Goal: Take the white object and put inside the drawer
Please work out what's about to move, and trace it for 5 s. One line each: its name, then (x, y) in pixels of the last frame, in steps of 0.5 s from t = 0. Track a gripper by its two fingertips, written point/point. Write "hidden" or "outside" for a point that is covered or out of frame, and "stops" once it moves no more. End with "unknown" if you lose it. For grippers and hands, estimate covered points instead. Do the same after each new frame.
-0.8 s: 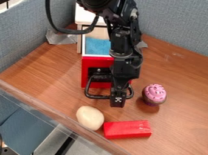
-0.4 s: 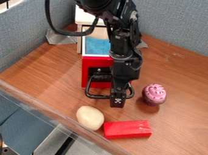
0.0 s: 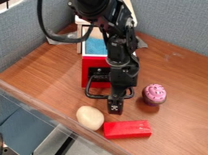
white potato: (90, 118) (90, 118) (90, 118) (90, 118) (90, 118) (89, 118) (87, 117) (97, 118) (117, 119) (122, 101) (118, 70)
black robot gripper: (115, 114)/(117, 98) (109, 116)/(114, 100) (102, 119)/(112, 101) (96, 121)/(110, 103) (90, 128)/(105, 108) (86, 134)/(100, 113) (87, 135)/(97, 117) (100, 135)/(108, 120) (119, 137)/(127, 120) (126, 117)/(131, 102) (125, 84)/(125, 71)

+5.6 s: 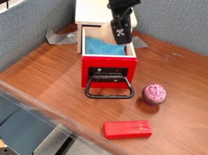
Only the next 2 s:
white potato: (114, 33) (109, 32) (106, 34) (106, 44) (106, 53)
black robot gripper: (124, 44)/(118, 34) (120, 41)/(114, 31) (118, 39)/(111, 29) (117, 40)/(108, 28) (116, 40)/(106, 26)

